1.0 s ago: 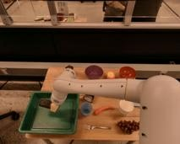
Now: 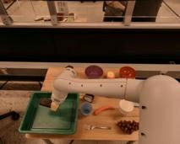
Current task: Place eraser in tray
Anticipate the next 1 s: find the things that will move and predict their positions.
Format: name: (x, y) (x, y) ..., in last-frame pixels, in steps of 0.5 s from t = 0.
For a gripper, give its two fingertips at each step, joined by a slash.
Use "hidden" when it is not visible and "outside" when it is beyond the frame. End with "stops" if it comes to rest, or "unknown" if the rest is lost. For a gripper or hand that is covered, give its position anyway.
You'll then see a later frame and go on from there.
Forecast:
dark rectangular eraser: (49, 104) (48, 103) (58, 113)
robot's right gripper: (52, 110)/(56, 100) (51, 114)/(57, 96) (51, 113)/(57, 95)

